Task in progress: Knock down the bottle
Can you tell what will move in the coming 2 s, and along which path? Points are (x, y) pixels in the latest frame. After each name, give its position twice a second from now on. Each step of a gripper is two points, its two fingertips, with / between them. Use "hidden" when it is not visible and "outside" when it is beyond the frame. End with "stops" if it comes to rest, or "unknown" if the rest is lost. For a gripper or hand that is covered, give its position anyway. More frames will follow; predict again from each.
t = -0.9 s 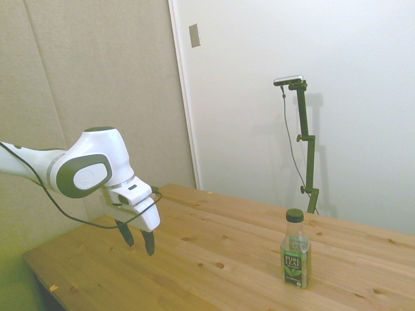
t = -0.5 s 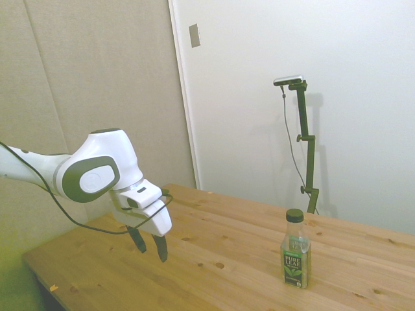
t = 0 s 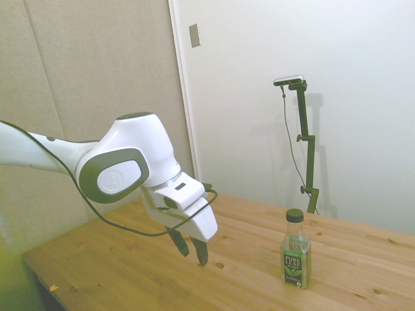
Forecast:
Pure Leaf tea bottle: (296, 252) (296, 252) (296, 252) (296, 252) (299, 244)
robot gripper: (203, 266)/(186, 257) (255, 260)/(244, 255) (283, 244)/(281, 244) (294, 232)/(293, 231) (296, 218)/(296, 218)

